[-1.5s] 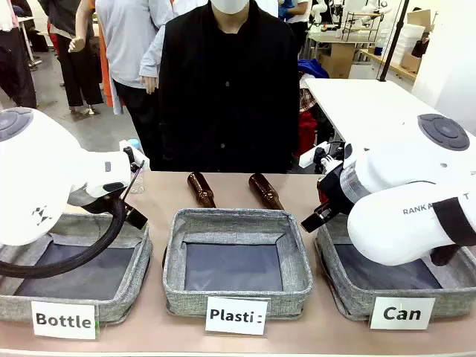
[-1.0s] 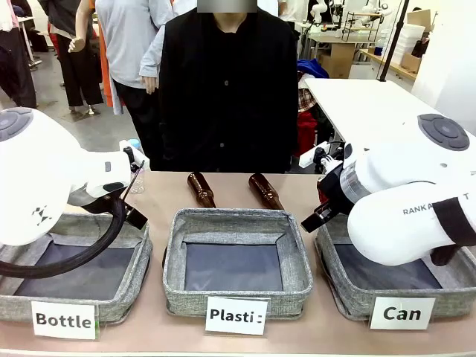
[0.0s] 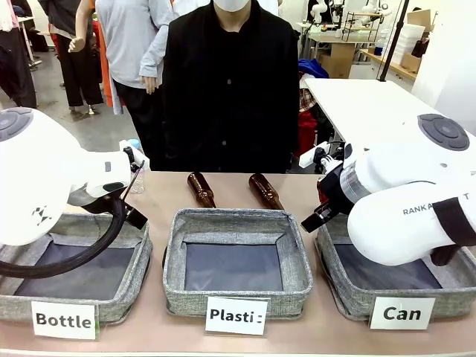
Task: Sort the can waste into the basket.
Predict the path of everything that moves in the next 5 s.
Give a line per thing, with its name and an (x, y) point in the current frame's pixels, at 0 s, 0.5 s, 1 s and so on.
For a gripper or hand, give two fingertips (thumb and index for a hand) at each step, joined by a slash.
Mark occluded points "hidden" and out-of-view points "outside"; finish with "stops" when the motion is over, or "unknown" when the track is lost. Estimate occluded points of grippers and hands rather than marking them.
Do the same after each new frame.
brown glass bottle: (202, 190) (202, 190) (202, 190) (202, 190) (202, 190) (202, 190) (202, 190) (203, 191) (205, 191) (172, 177) (118, 205)
hand on the left: outside outside outside outside outside outside (205, 147)/(202, 155) (210, 164)/(206, 171) (211, 180)/(203, 188) (181, 167)/(166, 174) (132, 192)/(110, 203)
robot's left gripper: (143, 227)/(117, 210) (151, 199)/(126, 184) outside outside outside outside outside outside outside outside outside
robot's right gripper: (329, 208)/(305, 226) (349, 197)/(320, 213) (446, 149)/(430, 131) outside outside outside outside (434, 189)/(414, 188) (434, 189)/(415, 189) (380, 180)/(377, 197) (353, 183)/(354, 201)

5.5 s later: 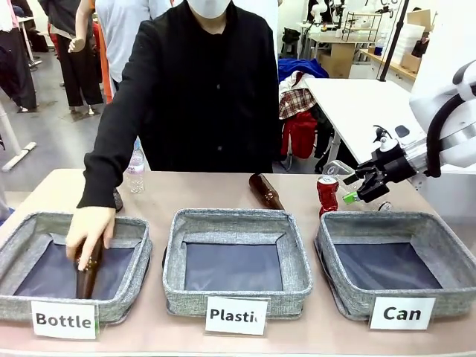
brown glass bottle: (88, 265) (100, 261) (108, 259) stops
crushed red can: (328, 197) (328, 197) (328, 197) (328, 196) (329, 191) (345, 167) (436, 216) (443, 218) (416, 267) (403, 280) (402, 280)
large clear plastic bottle: (357, 187) (357, 187) (357, 187) (357, 187) (357, 187) (357, 187) (357, 187) (357, 187) (356, 187) (354, 186) (323, 167)
hand on the left: (107, 246)/(81, 268) (118, 188)/(103, 210) (130, 98)/(127, 112) (154, 114)/(153, 122) (160, 116)/(157, 124) (190, 169)/(182, 173) outside outside outside outside outside
hand on the right: outside outside outside outside outside outside (268, 173)/(275, 176) (323, 166)/(340, 169) (334, 181)/(365, 181) (334, 181)/(367, 178) (303, 164)/(339, 167)
robot's right gripper: (344, 185)/(344, 200) (330, 187)/(331, 202) (319, 194)/(319, 199) (320, 196)/(320, 196) (321, 188)/(321, 192) (334, 164)/(336, 168) (423, 221)/(431, 227) (432, 226)/(441, 232) (419, 214)/(445, 235) (397, 205)/(416, 225) (418, 172)/(445, 173)

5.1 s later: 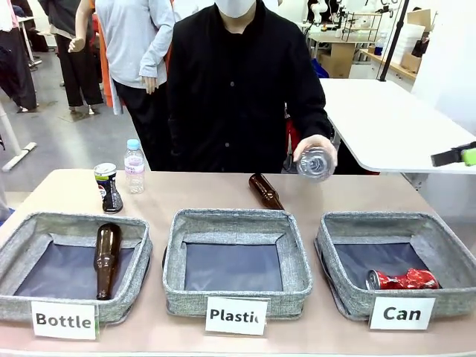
large clear plastic bottle: (315, 163) (273, 192) (244, 254) (233, 261) stops
small water bottle with blue cap: (135, 167) (135, 167) (135, 167) (135, 167) (135, 167) (135, 167) (135, 167) (135, 167) (135, 167) (136, 167) (137, 201)
hand on the left: outside outside outside outside outside outside outside outside (167, 155)/(161, 160) (155, 147)/(124, 151) (155, 194)/(129, 193)
hand on the right: (295, 160)/(332, 165) (266, 172)/(291, 177) (238, 229)/(257, 245) (242, 225)/(249, 246) (254, 186)/(261, 196) outside outside outside outside outside outside
robot's left gripper: outside outside outside outside outside (59, 199)/(47, 205) (51, 183)/(42, 189) (44, 177)/(42, 162) (62, 198)/(64, 176) (67, 191)/(65, 172) outside
robot's right gripper: (431, 164)/(461, 160) (450, 145)/outside (447, 148)/outside stops

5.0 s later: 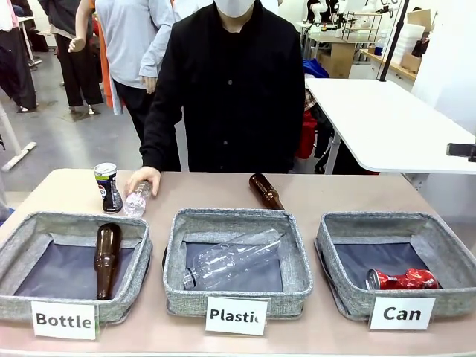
large clear plastic bottle: (234, 259) (234, 259) (234, 262) (234, 265) (234, 268) stops
small water bottle with blue cap: (137, 201) (141, 173) (177, 194) (212, 215) (237, 233) (240, 243) stops
hand on the left: (155, 194)/(129, 193) (157, 170)/(133, 167) (183, 186)/(170, 190) (210, 202)/(206, 214) (229, 220)/(232, 235) (225, 217)/(226, 229) (216, 145)/(211, 150) outside outside outside outside
robot's left gripper: outside outside outside outside (24, 220)/(33, 192) (41, 205)/(45, 178) (83, 195)/(77, 176) (96, 194)/(88, 178) (99, 197)/(93, 181) (104, 198)/(99, 181) (112, 198)/(107, 181)

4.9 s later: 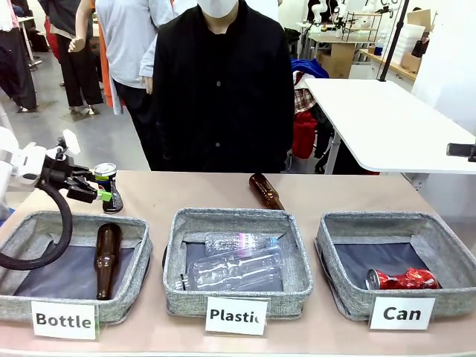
brown glass bottle: (266, 193) (266, 193) (266, 193) (266, 193) (257, 175) (242, 146) (223, 137) (170, 151) (110, 179) (93, 204) (77, 229)
crushed black can: (109, 188) (109, 188) (105, 184) (77, 167) (46, 180) (13, 212) (47, 206) (103, 184) hidden hidden hidden
hand on the left: outside outside outside outside outside (229, 132)/(231, 148) (224, 127)/(221, 148) (180, 141)/(168, 158) (132, 161)/(100, 170) outside outside
hand on the right: outside outside (254, 159)/(257, 173) (254, 179)/(274, 192) (250, 168)/(269, 184) (244, 136)/(248, 156) (236, 132)/(237, 144) (246, 150)/(245, 154) (257, 164)/(260, 167) outside outside
robot's left gripper: (110, 198)/(105, 181) (120, 188)/(118, 184) (122, 187)/(121, 187) (109, 167)/(109, 167) (47, 215)/(47, 215) (30, 235)/(30, 235) (86, 230)/(86, 230) (46, 208)/(46, 208) outside outside outside

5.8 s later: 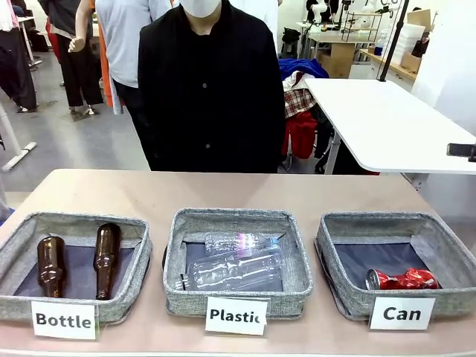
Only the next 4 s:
brown glass bottle: (51, 268) (58, 268) (63, 267) stops
crushed black can: hidden (141, 202) (286, 170) (331, 189) (376, 209) (398, 227) (410, 243) (401, 248) (393, 254)
robot's left gripper: outside (161, 224)/(161, 224) (317, 181)/(317, 181) (394, 214)/(394, 214) (410, 229)/(410, 229) (425, 239)/(419, 212) (431, 246)/(426, 216) (424, 242)/(417, 206) (367, 217)/(359, 187)
robot's right gripper: (450, 148)/outside (449, 149)/outside outside outside stops

